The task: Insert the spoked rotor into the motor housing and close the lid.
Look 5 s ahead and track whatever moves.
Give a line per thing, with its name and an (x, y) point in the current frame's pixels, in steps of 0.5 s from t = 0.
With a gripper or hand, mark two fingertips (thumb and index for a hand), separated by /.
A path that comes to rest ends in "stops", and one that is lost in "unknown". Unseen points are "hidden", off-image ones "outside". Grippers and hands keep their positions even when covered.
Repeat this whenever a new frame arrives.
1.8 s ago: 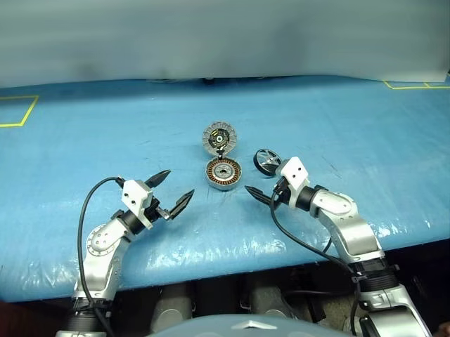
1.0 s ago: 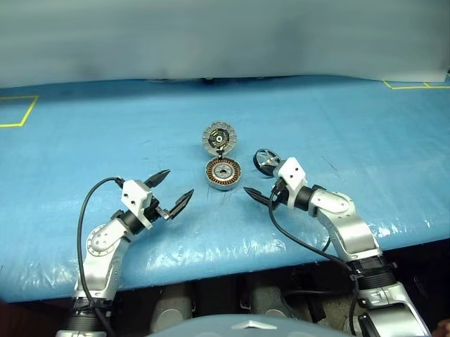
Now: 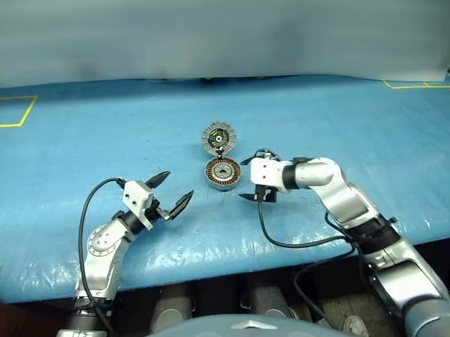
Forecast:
round motor housing with copper coils: (223, 173) (223, 173) (223, 174) (219, 185) (213, 194) stops
round silver motor lid: (219, 138) (219, 138) (218, 139) (215, 147) (213, 155) stops
small dark washer: hidden hidden hidden (290, 163) (290, 163) hidden (290, 163) (289, 165) (288, 167) (288, 169) (253, 199)
left gripper: (170, 171)/(194, 190) (169, 176)/(193, 193) (168, 176)/(192, 193) (167, 176)/(191, 193) (167, 176)/(191, 193) (168, 176)/(192, 194) (169, 175)/(193, 193) (168, 175)/(192, 193) (167, 176)/(191, 193) (166, 176)/(190, 194) (169, 181)/(192, 201)
right gripper: (238, 195)/(240, 164) (230, 197)/(226, 161) (231, 194)/(227, 162) (226, 202)/(224, 172) (212, 219)/(215, 185) (225, 194)/(235, 165) (292, 181)/(291, 163) (301, 177)/(298, 165) (293, 174)/(292, 167) (285, 170)/(287, 168) (251, 201)/(253, 196)
operator's left hand: outside outside outside outside outside outside (11, 171)/(45, 197) (16, 175)/(46, 200) (22, 180)/(47, 203) (28, 185)/(49, 207) outside

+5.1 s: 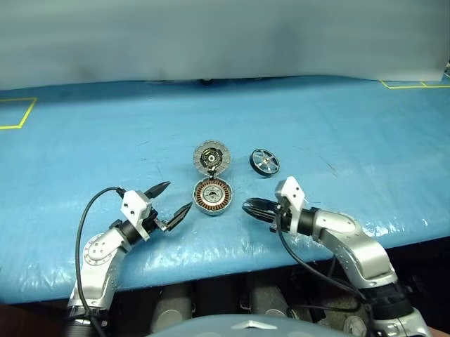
small dark washer: (245, 205) (221, 194) (214, 193) stops
right gripper: (242, 207)/(245, 201) (219, 197)/(221, 190) (212, 195)/(214, 189) (211, 195)/(214, 189) (211, 196)/(214, 189) (208, 198)/(214, 187) (210, 192)/(211, 189) (214, 188)/(216, 185) (237, 174)/(239, 171) (267, 167)/(276, 161) (270, 170)/(279, 163)
operator's left hand: outside outside outside outside outside outside outside outside outside (1, 167)/(1, 190) (3, 162)/(5, 178)

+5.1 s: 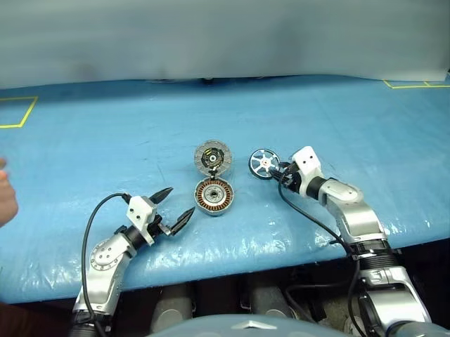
spoked rotor with black rim: (264, 164) (260, 165) (255, 166) (230, 180) (221, 184) (220, 188) (217, 192) (215, 194) stops
left gripper: (173, 187)/(195, 207) (173, 188)/(195, 207) (174, 188)/(195, 208) (174, 188)/(196, 208) (174, 188)/(196, 209) (173, 189)/(195, 209) (173, 189)/(195, 209) (173, 188)/(195, 208) (173, 187)/(195, 207) (163, 180)/(188, 194) (164, 158)/(166, 159)
right gripper: (269, 171)/(278, 164) (263, 172)/(270, 167) (258, 173)/(262, 170) (235, 187)/(238, 184) (227, 191)/(230, 187) (226, 194)/(229, 190) (225, 197)/(228, 192) (221, 194)/(223, 190) (217, 192)/(219, 188) (220, 176)/(223, 173) (236, 187)/(238, 185)
assistant's left hand: outside outside outside (357, 241)/(362, 270) (342, 225)/(351, 258) (337, 223)/(348, 258) (332, 222)/(345, 258) (337, 225)/(345, 260) (340, 227)/(345, 260) stops
assistant's right hand: outside outside (380, 229)/(376, 211) (416, 193)/(411, 173) (426, 186)/(421, 164) stops

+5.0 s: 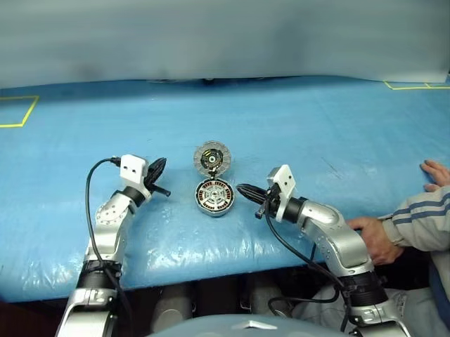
round silver motor lid: (212, 159) (212, 159) (215, 160) (218, 170) (219, 184) (220, 192) (220, 193) (218, 192) (215, 191) (212, 180) (212, 169)
left gripper: (164, 158)/(166, 159) (178, 144)/(180, 145) (205, 143)/(207, 145) (222, 151)/(223, 153) (225, 172)/(226, 175) (219, 184)/(220, 186) (214, 185)/(215, 187) (202, 180)/(203, 182) (195, 184)/(196, 186) (189, 184)/(190, 186) (181, 168)/(183, 170)
right gripper: (236, 187)/(238, 185) (233, 189)/(236, 186) (235, 191)/(237, 189) (246, 189)/(248, 187) (257, 185)/(260, 183) (255, 185)/(257, 183) (252, 186)/(254, 184) (247, 187)/(249, 184) (243, 188)/(245, 186) stops
assistant's right hand: (424, 187)/(420, 165) (425, 187)/(420, 165) (424, 186)/(419, 164) (424, 186)/(419, 164) (423, 186)/(419, 164) (423, 186)/(420, 164) (424, 186)/(420, 165) (366, 191)/(353, 171) (280, 199)/(253, 180) (238, 187)/(212, 175) (316, 167)/(302, 154)

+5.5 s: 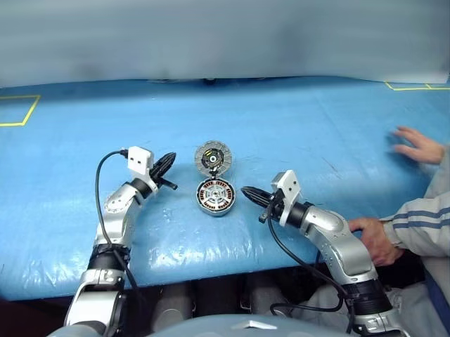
round silver motor lid: (213, 159) (212, 159) (219, 165) (221, 190) (222, 192) (221, 192) (221, 192) (221, 192) (217, 191) (214, 191) (212, 191)
left gripper: (174, 152)/(176, 154) (196, 148)/(198, 150) (222, 145)/(224, 147) (229, 181)/(229, 184) (224, 185)/(225, 187) (193, 186)/(195, 188) (190, 198)/(191, 200) (190, 197)/(191, 199) (190, 204)/(191, 206) stops
right gripper: (240, 190)/(243, 187) (243, 187)/(245, 185) (243, 187)/(245, 185) (250, 182)/(252, 179) (247, 180)/(250, 177) (225, 185)/(231, 176) (212, 199)/(229, 176) (212, 199)/(224, 179) (208, 195)/(222, 178) (206, 194)/(220, 178) (203, 194)/(219, 178)
assistant's left hand: (342, 227)/(349, 262) (341, 226)/(348, 260) (342, 227)/(348, 260) (342, 226)/(348, 260) (342, 226)/(348, 260) (340, 227)/(347, 261) (340, 226)/(345, 261) (340, 226)/(344, 261) (339, 225)/(342, 261) stops
assistant's right hand: (394, 147)/(393, 133) (414, 164)/(406, 146) (416, 165)/(408, 147) (415, 165)/(407, 147) (414, 165)/(406, 147) (414, 165)/(406, 147) (414, 164)/(406, 147) (413, 164)/(406, 147) stops

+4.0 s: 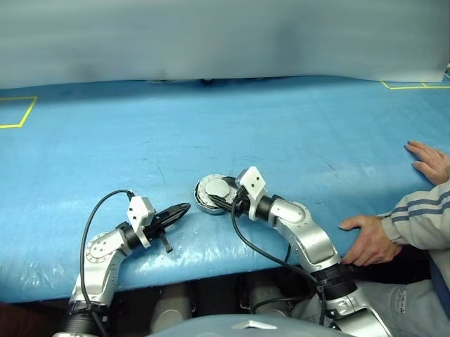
round silver motor lid: (217, 191) (214, 191) (212, 191) (210, 189) stops
left gripper: (190, 204)/(191, 206) (189, 205)/(190, 207) (188, 206)/(190, 208) (188, 206)/(189, 208) (187, 206)/(189, 208) (185, 198)/(186, 200) (187, 190)/(188, 192) (193, 186)/(195, 188) (195, 187)/(196, 189) stops
right gripper: (208, 195)/(222, 178) (206, 194)/(220, 178) (203, 194)/(219, 178) (200, 192)/(216, 176) (197, 191)/(214, 174) (197, 191)/(213, 174) (197, 192)/(213, 174) (198, 192)/(213, 175) (195, 198)/(215, 176) (214, 179)/(233, 174) (217, 188)/(223, 189)

